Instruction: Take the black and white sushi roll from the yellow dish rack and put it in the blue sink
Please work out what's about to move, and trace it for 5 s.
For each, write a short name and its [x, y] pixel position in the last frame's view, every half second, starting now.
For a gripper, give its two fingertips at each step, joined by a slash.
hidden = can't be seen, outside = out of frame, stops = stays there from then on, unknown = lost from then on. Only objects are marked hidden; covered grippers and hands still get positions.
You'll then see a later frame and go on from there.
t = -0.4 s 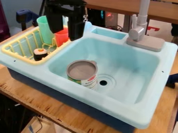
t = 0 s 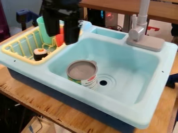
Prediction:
black and white sushi roll: [41, 55] [41, 55] [41, 55] [41, 55] [41, 55] [41, 52] [42, 41] [42, 29] [43, 17] [59, 28] [75, 38]
black robot gripper: [53, 35]/[71, 43] [43, 38]/[60, 46] [33, 41]/[48, 48] [23, 44]/[37, 52] [24, 49]/[38, 59] [30, 47]/[43, 55] [32, 37]/[44, 45] [35, 28]/[45, 35] [37, 19]/[46, 25] [53, 29]/[62, 35] [70, 38]/[78, 44]

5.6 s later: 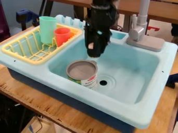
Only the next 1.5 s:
black and white sushi roll: [94, 50] [97, 54] [100, 58] [103, 62]
black robot gripper: [89, 50]/[97, 56] [91, 45]/[101, 52] [93, 39]/[106, 47] [95, 34]/[110, 43]

